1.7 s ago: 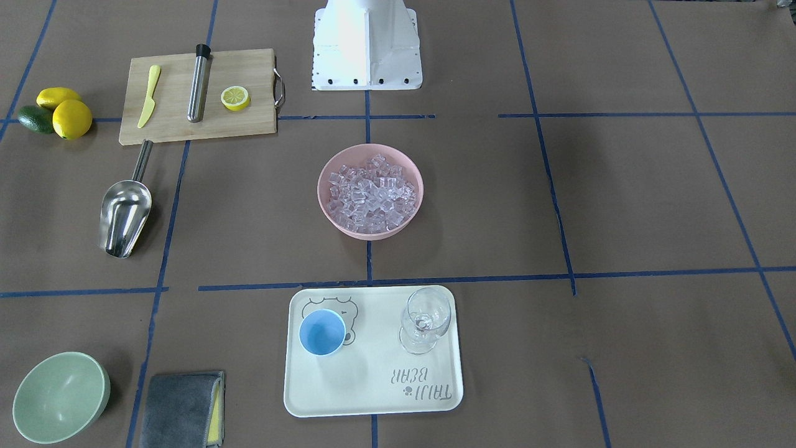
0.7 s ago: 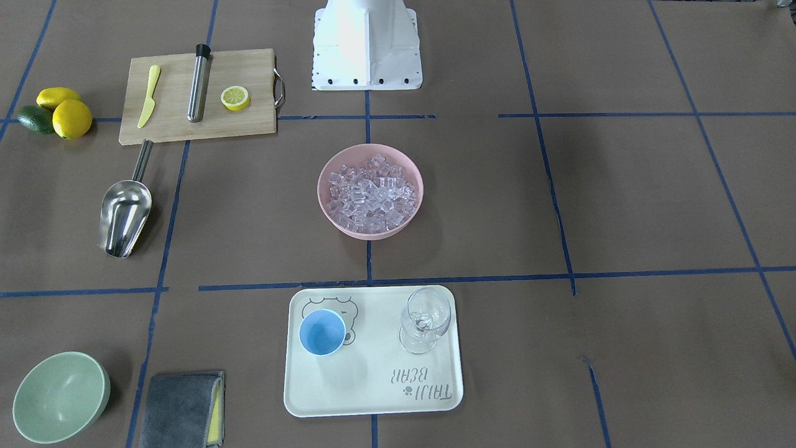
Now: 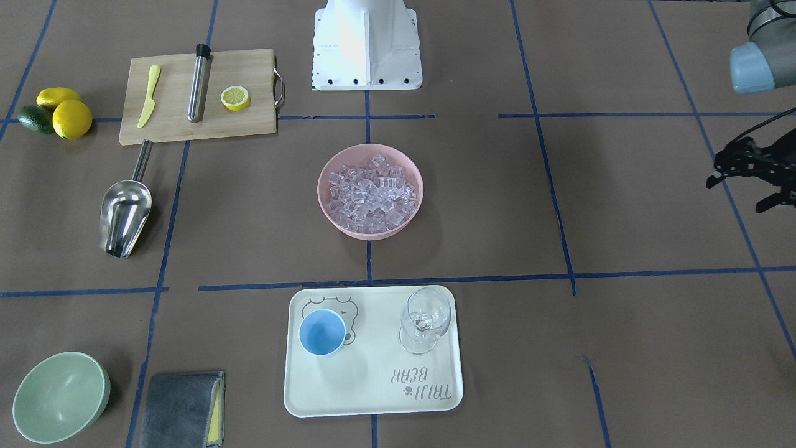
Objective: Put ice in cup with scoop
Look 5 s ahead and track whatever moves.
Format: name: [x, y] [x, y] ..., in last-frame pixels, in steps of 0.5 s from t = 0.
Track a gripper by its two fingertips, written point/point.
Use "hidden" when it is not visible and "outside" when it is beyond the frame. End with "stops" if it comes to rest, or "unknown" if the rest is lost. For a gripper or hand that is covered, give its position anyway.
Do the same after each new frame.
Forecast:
metal scoop: [127, 209] [127, 209] [127, 209] [127, 209] [128, 207] [135, 195] [143, 182] [156, 170] [228, 166] [292, 160] [316, 150]
robot's left gripper: [753, 207]/[707, 184] [653, 214]/[620, 177] [563, 201]/[545, 160] [533, 205]/[518, 164] [532, 207]/[517, 165] [532, 207]/[517, 166] [517, 210]/[503, 169] [469, 202]/[460, 163] [456, 201]/[448, 164] stops
robot's right gripper: outside [70, 170]/[29, 177] [129, 154]/[89, 157] [159, 159]/[119, 161] [169, 162]/[131, 163] [156, 163]/[140, 164] [148, 143]/[138, 145] [158, 124]/[148, 129] [221, 122]/[212, 129] [270, 118]/[261, 125] [282, 107]/[273, 113]

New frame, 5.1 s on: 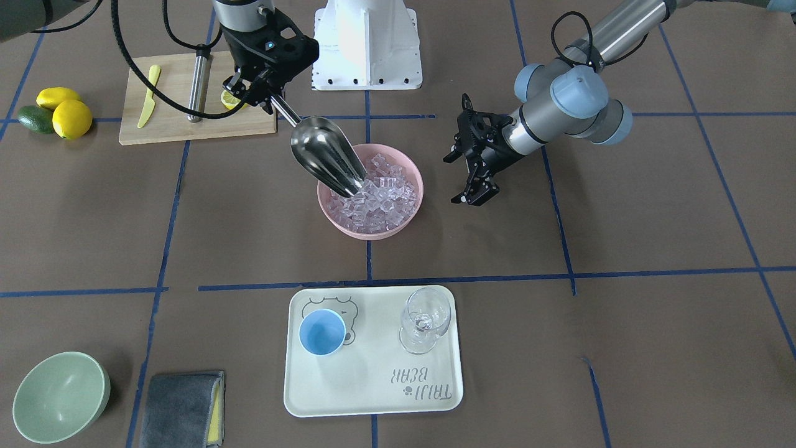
metal scoop: [321, 148] [318, 147] [319, 148] [327, 152] [330, 153] [334, 154] [337, 155] [341, 158] [345, 161] stops
robot's right gripper: [279, 105]/[270, 112] [268, 101]/[260, 108] [267, 103]/[260, 110] [278, 106]/[272, 114] [275, 109]/[270, 117] [277, 112]/[272, 120] [284, 117]/[280, 125] [283, 128]/[279, 136] [275, 135]/[271, 143] [278, 137]/[274, 146] [281, 137]/[276, 145]

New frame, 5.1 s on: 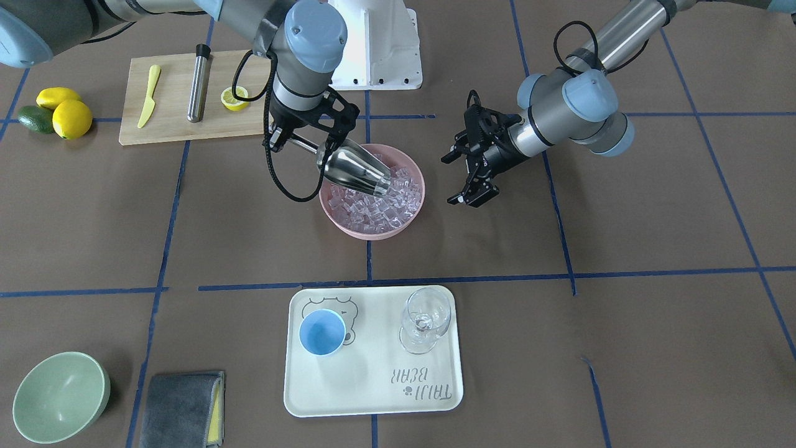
metal scoop: [347, 165] [350, 168] [352, 170] [353, 170] [354, 169] [348, 174] [336, 183] [325, 202] [313, 226] [302, 251] [294, 260]
small portion of clear ice cubes: [383, 190] [386, 192] [388, 193] [389, 192] [390, 192] [382, 199] [366, 211] [349, 228] [331, 248] [313, 267] [310, 290]
robot's left gripper: [449, 203]/[443, 166] [452, 202]/[445, 164] [456, 199]/[450, 161] [458, 200]/[452, 162] [459, 201]/[453, 163] [461, 202]/[454, 164] [463, 204]/[456, 166] [466, 206]/[458, 167] stops
robot's right gripper: [283, 137]/[278, 145] [289, 143]/[284, 151] [296, 146]/[290, 154] [298, 146]/[292, 154] [303, 149]/[297, 157] [307, 143]/[301, 151] [303, 146]/[295, 154] [272, 170]/[262, 176] [267, 196]/[256, 201] [261, 190]/[250, 195] [253, 182]/[242, 188]

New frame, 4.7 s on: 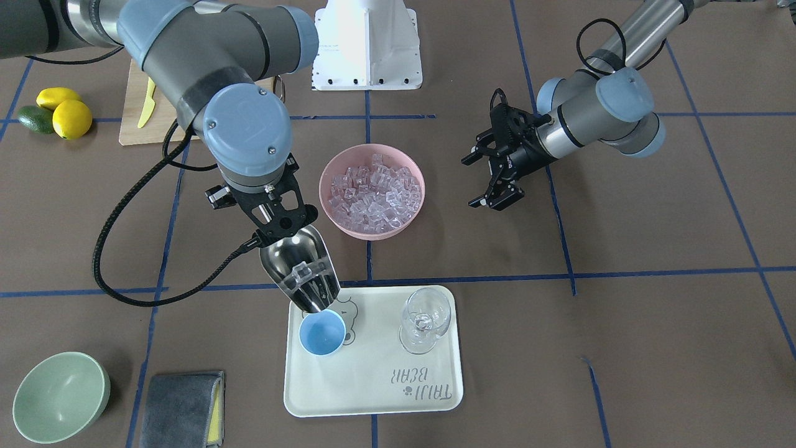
metal scoop: [297, 260] [292, 261] [286, 261] [258, 257] [209, 248] [160, 239] [133, 229] [131, 220] [129, 213] stops
small portion of clear ice cubes: [306, 275] [313, 300] [320, 325] [323, 337] stops
robot's left gripper: [471, 206]/[464, 167] [471, 206]/[463, 167] [471, 206]/[463, 168] [471, 206]/[463, 167] [475, 209]/[467, 170] [502, 222]/[489, 182] [529, 229]/[513, 188] [540, 230]/[522, 190] [542, 229]/[525, 188] [548, 223]/[532, 182] [575, 231]/[555, 190]
robot's right gripper: [260, 188]/[249, 194] [251, 181]/[240, 187] [238, 180]/[227, 186] [228, 179]/[217, 185] [207, 176]/[194, 181] [176, 172]/[163, 172] [159, 178]/[148, 177] [155, 163]/[145, 162] [157, 159]/[147, 159] [159, 162]/[140, 160] [166, 149]/[123, 148]

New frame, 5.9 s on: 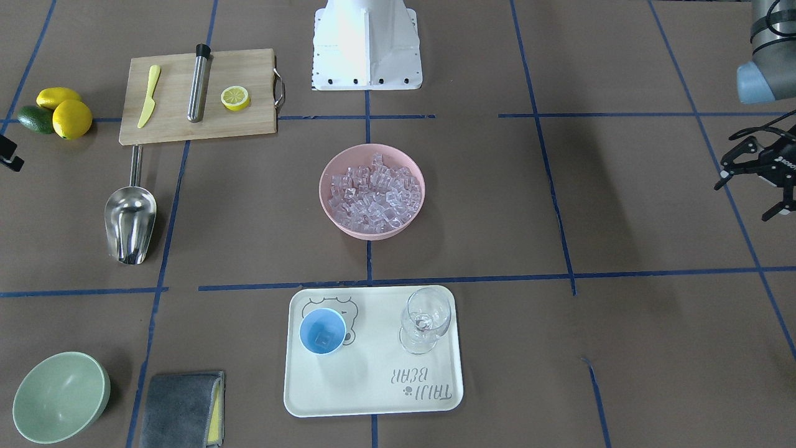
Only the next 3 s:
robot's left gripper: [761, 216]/[717, 188] outside/[762, 171] outside/[771, 156] outside/[794, 152] outside stops
robot's right gripper: [20, 167]/outside outside outside outside outside outside outside

